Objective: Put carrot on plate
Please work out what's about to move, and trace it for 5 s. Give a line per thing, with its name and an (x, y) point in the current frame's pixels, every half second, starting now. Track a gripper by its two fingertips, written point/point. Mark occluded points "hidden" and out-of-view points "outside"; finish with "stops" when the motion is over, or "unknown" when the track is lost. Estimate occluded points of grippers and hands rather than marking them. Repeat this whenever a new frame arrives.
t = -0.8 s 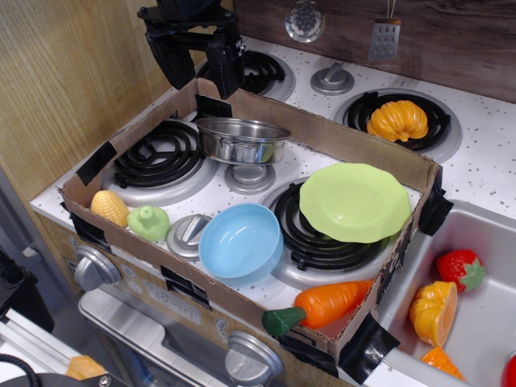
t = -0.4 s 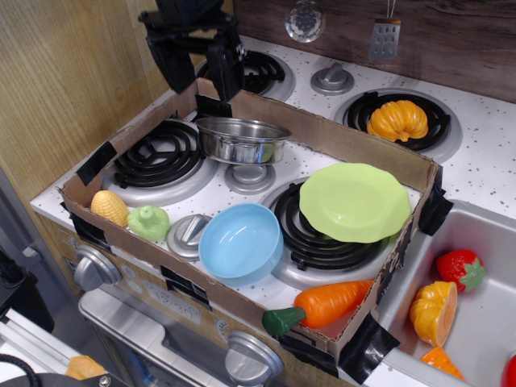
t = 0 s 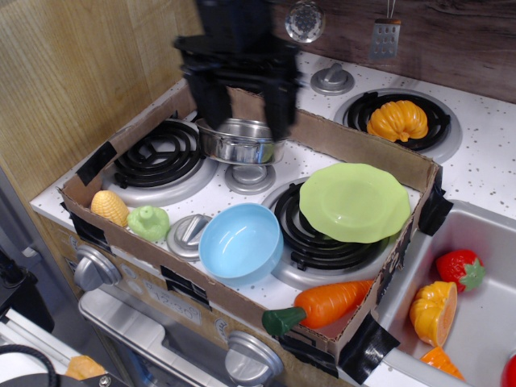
orange toy carrot with green stem: (322, 306) (322, 306) (322, 306) (321, 307) (320, 308) (319, 303) (316, 274) (331, 197) (336, 174) (337, 185) (348, 197)
black robot gripper: (215, 129)/(279, 139) (243, 194)/(309, 210) (271, 259)/(339, 281) (277, 283)/(343, 305) (282, 307)/(348, 329) (285, 313)/(348, 336) (281, 283)/(335, 305) (296, 208)/(350, 229) (310, 185)/(357, 201) (315, 195)/(358, 209) (315, 179)/(363, 199)

